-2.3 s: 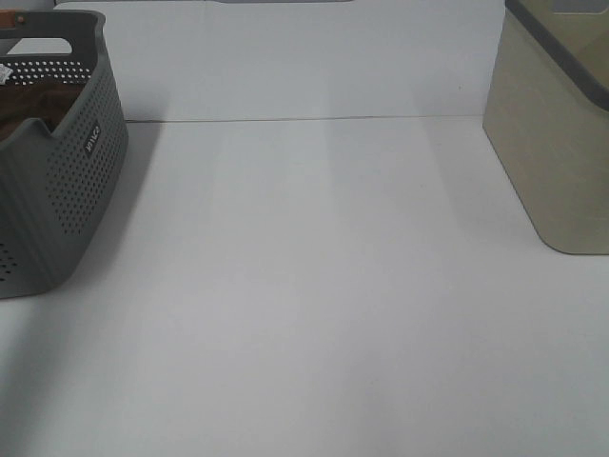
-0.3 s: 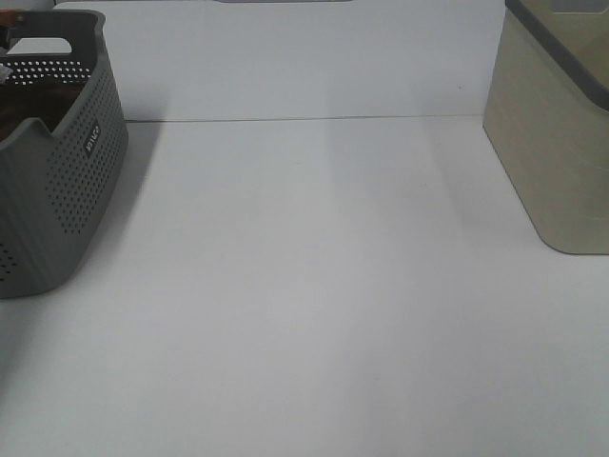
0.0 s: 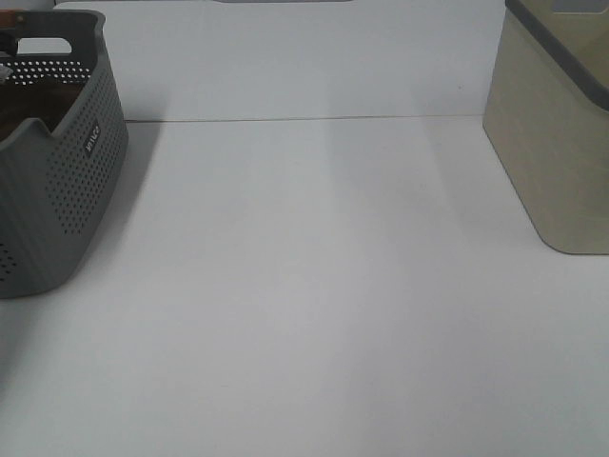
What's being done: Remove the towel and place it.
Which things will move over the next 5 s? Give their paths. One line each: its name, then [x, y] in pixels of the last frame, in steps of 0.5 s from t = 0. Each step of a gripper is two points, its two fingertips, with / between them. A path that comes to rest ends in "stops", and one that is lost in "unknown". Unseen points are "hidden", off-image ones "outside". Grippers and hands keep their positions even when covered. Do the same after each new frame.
brown towel: [29, 109] [29, 109] [29, 109] [29, 109] [28, 94] [34, 75] [61, 62] [161, 67] [248, 82] [288, 107] [284, 101]
right gripper: outside outside outside outside outside outside outside outside outside [450, 189]/[494, 143] [386, 186]/[430, 153]

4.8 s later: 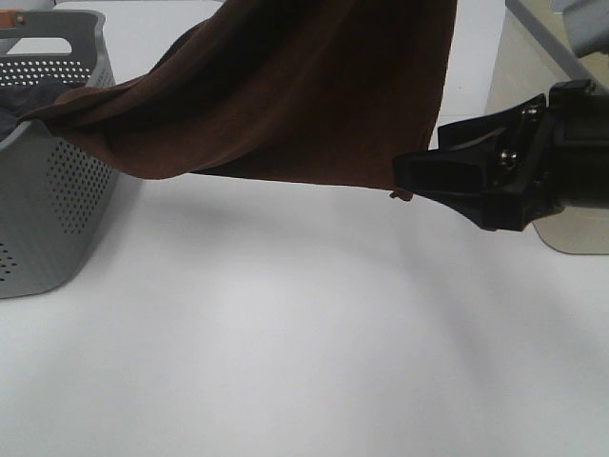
brown towel: [285, 100] [283, 102] [287, 98] [300, 108] [322, 143] [375, 99] [377, 110] [358, 125] [344, 107] [332, 77] [330, 74]
right gripper: [394, 172]/[439, 137] [375, 205]/[416, 176] [376, 183]/[394, 169] [380, 172]/[383, 167] [393, 208]/[396, 203] [542, 84]/[548, 87] outside outside outside outside outside

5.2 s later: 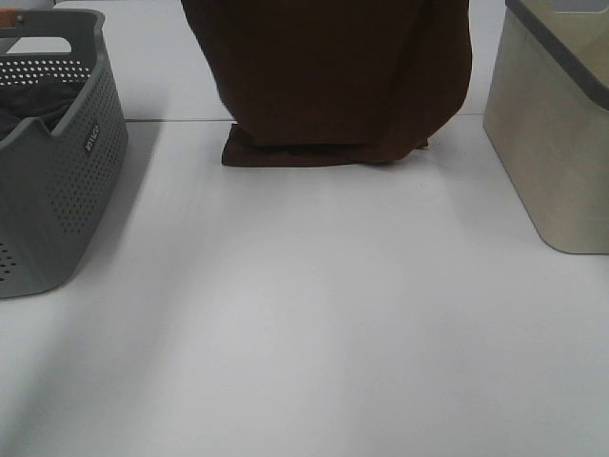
brown towel: [333, 77] [335, 88] [330, 125] [336, 223] [339, 302] [328, 327] [318, 326] stops
left gripper: outside outside [140, 96]/[147, 96] [126, 247]/[133, 247] [121, 420]/[129, 421] outside outside [76, 343]/[162, 345] [96, 168]/[183, 180] [129, 150]/[204, 161] [162, 132]/[226, 142]
right gripper: outside outside [492, 87]/[499, 89] [544, 260]/[552, 264] [583, 411]/[592, 415] [600, 447]/[607, 452] outside [554, 340]/[603, 336] [512, 204]/[581, 200] [472, 179]/[528, 175] [432, 153]/[474, 150]

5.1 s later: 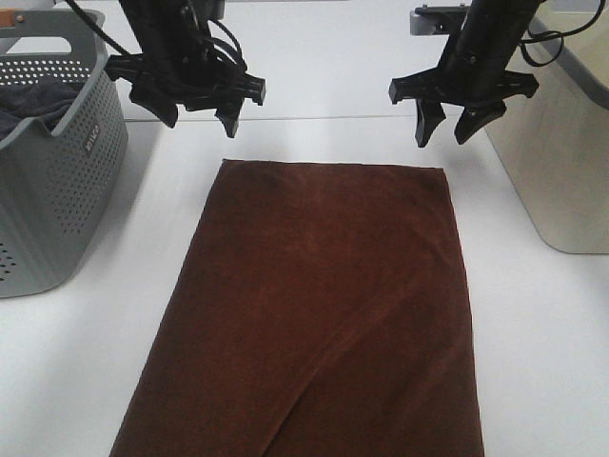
brown towel: [318, 326] [318, 326] [318, 326] [318, 326] [318, 326] [318, 326] [316, 324] [314, 313] [314, 299] [314, 287] [313, 279]
left gripper: [171, 128]/[231, 137] [180, 138]/[237, 149] [180, 138]/[237, 149] [190, 149]/[237, 158] [188, 162]/[228, 167] [199, 172]/[231, 174] [213, 173]/[228, 175] [216, 151]/[222, 152] [218, 118]/[224, 118] [229, 100]/[235, 100] [232, 103]/[239, 103]
right gripper: [422, 147]/[460, 144] [421, 176]/[455, 173] [428, 192]/[456, 191] [432, 194]/[441, 194] [433, 194]/[437, 194] [432, 194]/[436, 194] [429, 192]/[434, 192] [419, 156]/[424, 156] [410, 117]/[416, 117] [407, 103]/[412, 103] [400, 96]/[407, 96]

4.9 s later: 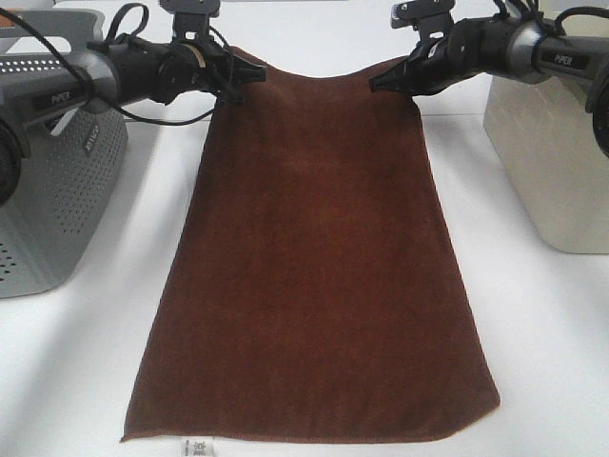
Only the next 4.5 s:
brown towel: [313, 275] [313, 289] stops
left gripper: [233, 98]/[239, 98] [229, 112]/[239, 114] [217, 63]/[235, 65] outside outside outside outside outside outside outside
right gripper: [402, 93]/[408, 93] [395, 101]/[405, 101] [390, 71]/[407, 70] outside outside [511, 45]/[575, 44] [592, 205]/[607, 208] outside outside outside

